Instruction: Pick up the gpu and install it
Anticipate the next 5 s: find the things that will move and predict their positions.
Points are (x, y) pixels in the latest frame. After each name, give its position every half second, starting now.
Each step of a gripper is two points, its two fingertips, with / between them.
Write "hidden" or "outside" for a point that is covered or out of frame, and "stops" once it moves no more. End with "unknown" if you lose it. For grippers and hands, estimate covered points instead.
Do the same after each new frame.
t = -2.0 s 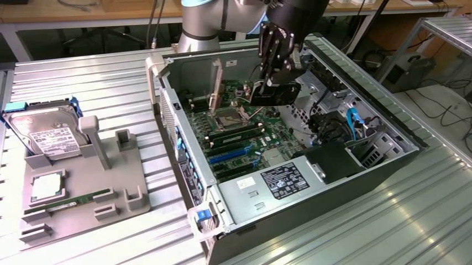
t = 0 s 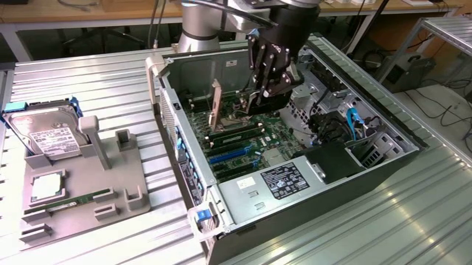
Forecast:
graphics card with metal bracket: (251, 105) (249, 110) (246, 114) (244, 117) (243, 121) (242, 124) (241, 127) (239, 130) (236, 135) (234, 138) (232, 142)
gripper: (258, 97)/(262, 103) (252, 102)/(256, 108) (249, 106)/(253, 112) (248, 110)/(252, 116) (247, 113)/(251, 119) (246, 116)/(250, 122) (245, 121)/(249, 127) (242, 124)/(246, 130) (239, 128)/(242, 134) (237, 132)/(240, 138) (235, 136)/(239, 142)

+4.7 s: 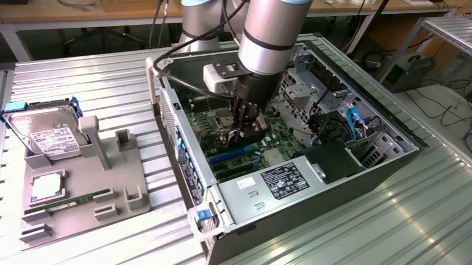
gripper: (236, 134)/(240, 140) (235, 137)/(238, 143) (234, 138)/(237, 144) (233, 139)/(236, 145) (232, 140)/(235, 146) stops

